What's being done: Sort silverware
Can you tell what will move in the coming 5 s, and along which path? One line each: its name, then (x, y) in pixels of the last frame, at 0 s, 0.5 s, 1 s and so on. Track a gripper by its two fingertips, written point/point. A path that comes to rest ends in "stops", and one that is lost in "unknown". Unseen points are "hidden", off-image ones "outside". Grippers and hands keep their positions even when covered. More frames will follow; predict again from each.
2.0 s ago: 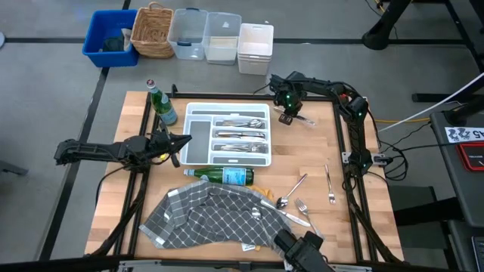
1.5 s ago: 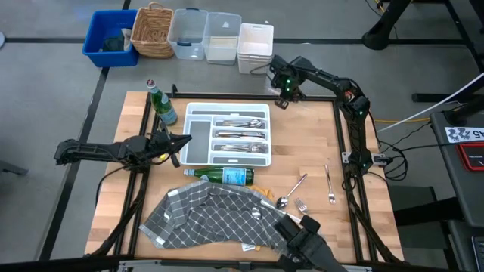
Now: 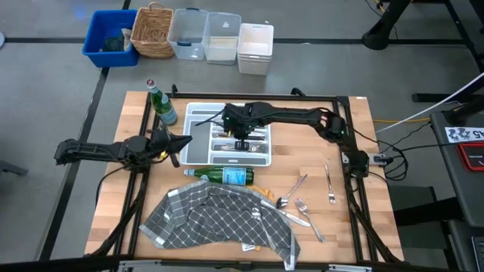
robot's left gripper: (191, 137)/(192, 138) (193, 141)/(193, 142) (186, 132)/(186, 133) (187, 130)/(187, 131) (209, 135)/(209, 136) (249, 161)/(248, 164) (270, 198)/(268, 205) (260, 213)/(256, 219) (257, 211)/(254, 216) (259, 210)/(255, 215) (264, 206)/(261, 211)
robot's right gripper: (237, 134)/(237, 132) (238, 133)/(238, 130) (238, 134)/(238, 128) (252, 132)/(253, 126) (257, 134)/(258, 128) (266, 126)/(268, 119) (272, 155)/(271, 147) (291, 171)/(294, 165) (277, 197)/(280, 192) stops

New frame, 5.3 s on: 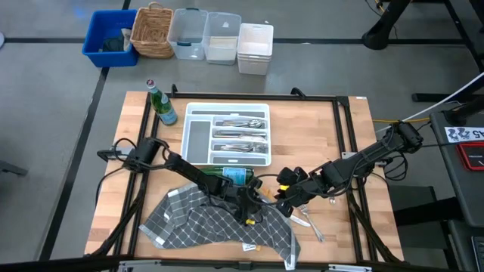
silver spoon: (265, 226) (264, 222) (264, 205) (265, 192) (265, 192) (265, 192) (267, 191) (273, 190) (263, 179) (240, 146) (237, 138)
robot's left gripper: (264, 203)/(263, 205) (264, 208)/(264, 208) (256, 189)/(256, 189) (256, 179)/(256, 179) (255, 179)/(255, 179) (253, 181)/(253, 181) (256, 181)/(256, 181) (256, 178)/(255, 181) (233, 167)/(234, 174) (226, 152)/(230, 157) (237, 143)/(241, 148)
robot's right gripper: (275, 197)/(278, 192) (276, 197)/(279, 191) (274, 189)/(277, 184) (262, 178)/(265, 173) (259, 181)/(262, 176) (258, 184)/(260, 179) (257, 185)/(259, 180) (257, 182)/(258, 181) (248, 169)/(248, 168) (227, 131)/(227, 130) (228, 119)/(228, 118)

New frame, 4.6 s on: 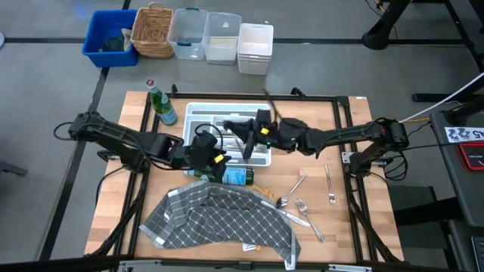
silver spoon: (237, 141) (237, 138) (236, 136) (236, 135) (236, 135) (236, 135) (236, 136) (237, 137) (235, 131) (236, 125) (240, 122)
robot's left gripper: (226, 152)/(230, 156) (238, 142)/(242, 147) (240, 143)/(243, 149) (240, 145)/(243, 151) (242, 148)/(242, 148) (242, 147)/(242, 148) (245, 150)/(246, 151) (246, 150)/(246, 151) (240, 143)/(240, 143) (230, 121)/(230, 121) (229, 120)/(229, 120)
robot's right gripper: (227, 125)/(227, 125) (228, 120)/(228, 119) (228, 120)/(228, 119) (229, 118)/(229, 117) (229, 118)/(229, 117) (229, 118)/(229, 117) (229, 119)/(229, 118) (229, 120)/(229, 118) (235, 118)/(238, 110) (264, 117)/(269, 109) (278, 144)/(281, 137)

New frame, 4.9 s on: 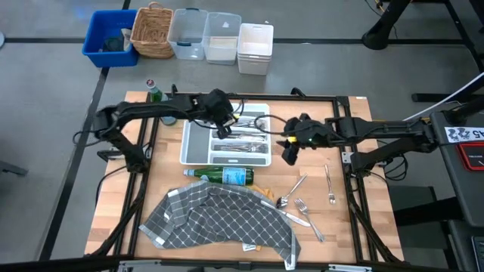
silver spoon: (291, 192) (291, 192) (291, 192) (291, 192) (291, 192) (291, 192) (291, 192) (289, 192) (276, 183) (247, 145) (226, 90)
robot's left gripper: (229, 119)/(229, 119) (224, 124)/(224, 124) (223, 123)/(223, 125) (224, 120)/(225, 123) (233, 132)/(234, 134) (237, 147)/(237, 148) (237, 152)/(237, 153) (235, 147)/(236, 149) (214, 134)/(214, 136) (195, 122)/(196, 123) (209, 109)/(210, 110)
robot's right gripper: (277, 141)/(280, 134) (275, 149)/(279, 142) (273, 167)/(275, 160) (284, 180)/(284, 172) (287, 193)/(285, 185) (292, 195)/(289, 187) (292, 194)/(291, 191) (291, 193)/(291, 192) (283, 184)/(282, 184) (251, 146)/(251, 145) (222, 80)/(223, 80)

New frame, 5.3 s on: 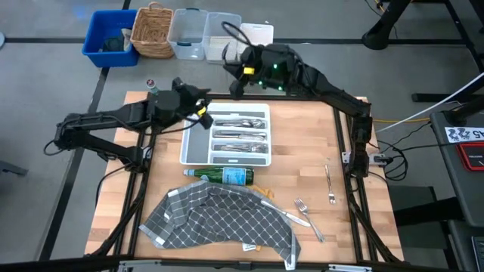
silver spoon: (225, 66) (224, 66) (224, 66) (225, 67) (228, 70) (230, 73) (232, 74) (230, 73) (228, 94) (239, 118) (241, 123)
robot's left gripper: (210, 91)/(214, 95) (219, 80)/(227, 89) (223, 80)/(229, 87) (225, 83)/(226, 83) (226, 83)/(226, 84) (226, 84)/(226, 84) (224, 85)/(224, 85) (223, 80)/(223, 80) (221, 97)/(221, 97) (228, 117)/(228, 117) (225, 120)/(225, 121)
robot's right gripper: (224, 66)/(225, 66) (223, 64)/(223, 64) (223, 65)/(223, 64) (223, 65)/(223, 64) (223, 65)/(224, 64) (223, 70)/(227, 64) (232, 80)/(237, 72) (266, 79)/(272, 71) (301, 88)/(306, 81) (316, 117)/(323, 112) (296, 167)/(299, 162)

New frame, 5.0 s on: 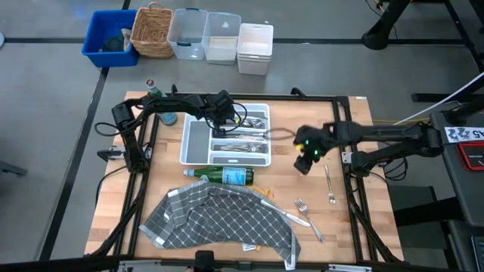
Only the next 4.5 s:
silver fork: (309, 219) (309, 219) (309, 219) (309, 219) (309, 219) (309, 214) (302, 187) (295, 160) (280, 149) (262, 147)
robot's left gripper: (225, 120)/(225, 121) (225, 119)/(225, 122) (230, 122)/(231, 125) (236, 136)/(236, 139) (237, 142)/(237, 145) (237, 142)/(237, 145) (237, 142)/(238, 145) (248, 147)/(248, 150) (263, 138)/(263, 143) (264, 134)/(265, 145)
robot's right gripper: (296, 167)/(299, 162) (296, 181)/(300, 176) (301, 196)/(306, 191) (305, 208)/(310, 202) (301, 211)/(306, 206) (296, 211)/(298, 209) (292, 200)/(292, 200) (286, 161)/(286, 161) (275, 147)/(276, 146) (259, 145)/(259, 144)

